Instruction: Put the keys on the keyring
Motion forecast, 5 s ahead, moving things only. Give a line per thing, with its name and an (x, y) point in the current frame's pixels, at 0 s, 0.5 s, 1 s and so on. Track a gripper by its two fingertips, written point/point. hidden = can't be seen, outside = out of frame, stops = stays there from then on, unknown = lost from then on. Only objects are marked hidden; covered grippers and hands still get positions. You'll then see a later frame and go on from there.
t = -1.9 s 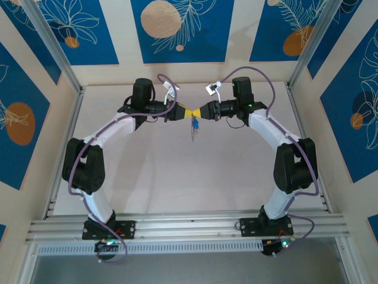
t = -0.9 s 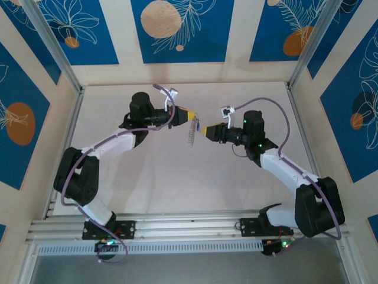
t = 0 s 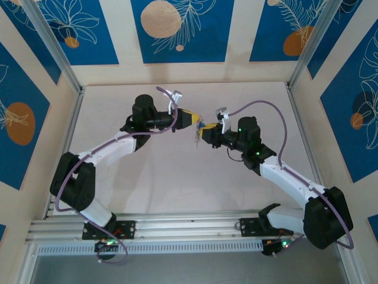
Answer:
large metal keyring with small rings: (198, 132) (188, 131) (184, 128) (183, 122) (190, 128) (199, 135) (198, 134) (197, 134) (197, 134) (198, 134) (200, 122)
key with blue tag: (201, 124) (195, 127) (193, 127) (191, 125) (195, 125) (201, 126) (202, 127) (202, 128) (202, 128) (201, 128) (200, 117)
robot's left gripper: (199, 118)/(199, 118) (197, 117)/(197, 117) (195, 118)/(195, 118) (194, 114)/(194, 115) (196, 115)/(196, 115) (198, 116)/(198, 116) (200, 117)/(200, 117) (201, 118)/(201, 118) (201, 117)/(201, 117) (201, 117)/(201, 117) (193, 105)/(195, 107)
robot's right gripper: (200, 129)/(202, 127) (198, 131)/(198, 131) (192, 132)/(192, 131) (188, 127)/(189, 127) (191, 128)/(193, 127) (211, 124)/(215, 121) (207, 116)/(210, 115) (203, 116)/(205, 115) (203, 116)/(204, 116) (203, 116)/(203, 116) (204, 103)/(204, 103)

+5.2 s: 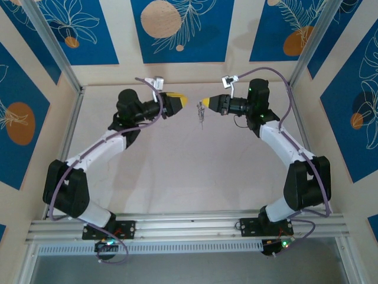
large metal keyring with small rings: (201, 115) (193, 123) (189, 127) (190, 127) (191, 123) (190, 123) (189, 124) (193, 124) (188, 115) stops
key with blue tag: (200, 110) (195, 117) (191, 119) (189, 119) (190, 118) (191, 117) (190, 117) (194, 120) (189, 109) (189, 107) (189, 106)
robot's left gripper: (183, 96)/(187, 99) (186, 100)/(188, 103) (187, 107)/(189, 109) (188, 108)/(189, 110) (189, 107)/(190, 107) (189, 108)/(190, 109) (190, 107)/(190, 108) (190, 110)/(190, 110) (187, 101)/(187, 101) (186, 98)/(186, 98) (186, 97)/(186, 97)
robot's right gripper: (203, 101)/(203, 101) (198, 104)/(198, 104) (193, 106)/(193, 106) (191, 109)/(191, 109) (191, 107)/(191, 107) (191, 105)/(191, 105) (191, 105)/(191, 105) (196, 105)/(197, 104) (208, 107)/(210, 106) (195, 107)/(197, 107) (192, 102)/(193, 102)

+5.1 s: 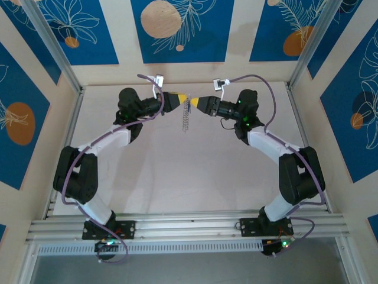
robot's right gripper: (192, 100)/(193, 100) (191, 100)/(191, 100) (190, 100)/(190, 100) (194, 106)/(196, 106) (191, 110)/(195, 109) (187, 109)/(190, 109) (190, 113)/(190, 113) (185, 115)/(185, 114) (184, 114)/(184, 114) (182, 112)/(183, 112) (178, 108)/(178, 108)

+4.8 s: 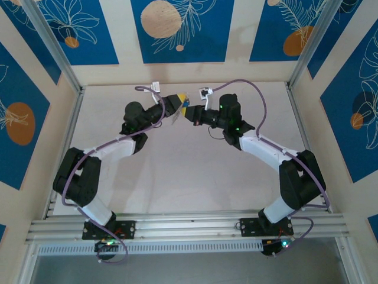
large metal keyring with small rings: (180, 110) (182, 110) (184, 109) (189, 108) (191, 107) (189, 107) (192, 110) (193, 110) (193, 111) (193, 111) (201, 111)
key with blue tag: (186, 104) (187, 104) (188, 104) (191, 103) (195, 102) (195, 102) (195, 105) (196, 105) (196, 104) (195, 105) (202, 104)
robot's left gripper: (185, 96)/(185, 96) (183, 92)/(183, 92) (187, 94)/(187, 94) (192, 91)/(192, 91) (194, 89)/(194, 89) (194, 90)/(195, 89) (194, 92)/(194, 91) stops
robot's right gripper: (181, 110)/(182, 110) (178, 109)/(179, 108) (181, 112)/(182, 112) (189, 109)/(192, 111) (202, 100)/(205, 101) (205, 93)/(207, 96) (199, 94)/(200, 96) (198, 93)/(200, 95) (198, 92)/(199, 93) (199, 93)/(199, 93) (205, 92)/(205, 92)

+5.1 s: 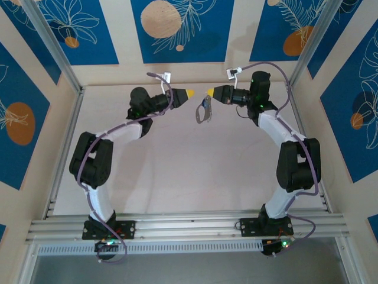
large metal keyring with small rings: (204, 110) (202, 113) (197, 115) (197, 115) (197, 116) (199, 118) (201, 119) (198, 116) (199, 118) stops
key with blue tag: (205, 103) (204, 106) (200, 107) (199, 108) (199, 109) (201, 111) (202, 113) (201, 111) (201, 113) stops
robot's left gripper: (193, 91)/(193, 92) (195, 94)/(196, 95) (196, 96)/(197, 97) (198, 97)/(198, 98) (199, 98)/(199, 99) (199, 99)/(199, 99) (202, 102)/(202, 102) (200, 101)/(200, 101) (201, 102)/(201, 102) stops
robot's right gripper: (207, 92)/(207, 92) (205, 94)/(206, 94) (201, 96)/(201, 96) (199, 97)/(199, 97) (199, 96)/(199, 96) (199, 97)/(199, 97) (211, 92)/(212, 93) (209, 106)/(211, 106) (206, 105)/(209, 105) (205, 105)/(206, 105) (209, 108)/(210, 108)

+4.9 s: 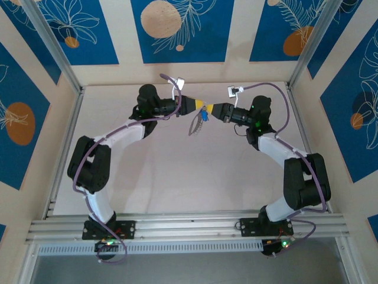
large metal keyring with small rings: (197, 121) (197, 118) (196, 114) (196, 111) (198, 111) (200, 111) (199, 108) (199, 106) (198, 105) stops
key with blue tag: (204, 115) (201, 114) (198, 114) (195, 114) (199, 110) (203, 106) (203, 102) (202, 100) stops
robot's left gripper: (203, 103)/(203, 103) (203, 103)/(203, 103) (203, 103)/(203, 103) (203, 102)/(203, 102) (202, 98)/(202, 98) (201, 94)/(201, 94) (199, 90)/(199, 90) stops
robot's right gripper: (207, 107)/(207, 107) (209, 109)/(209, 109) (203, 110)/(203, 110) (200, 109)/(200, 109) (200, 110)/(200, 110) (204, 112)/(204, 112) (209, 110)/(214, 108) (205, 108)/(212, 105) (198, 102)/(205, 99) (195, 103)/(197, 101) (190, 106)/(193, 103)

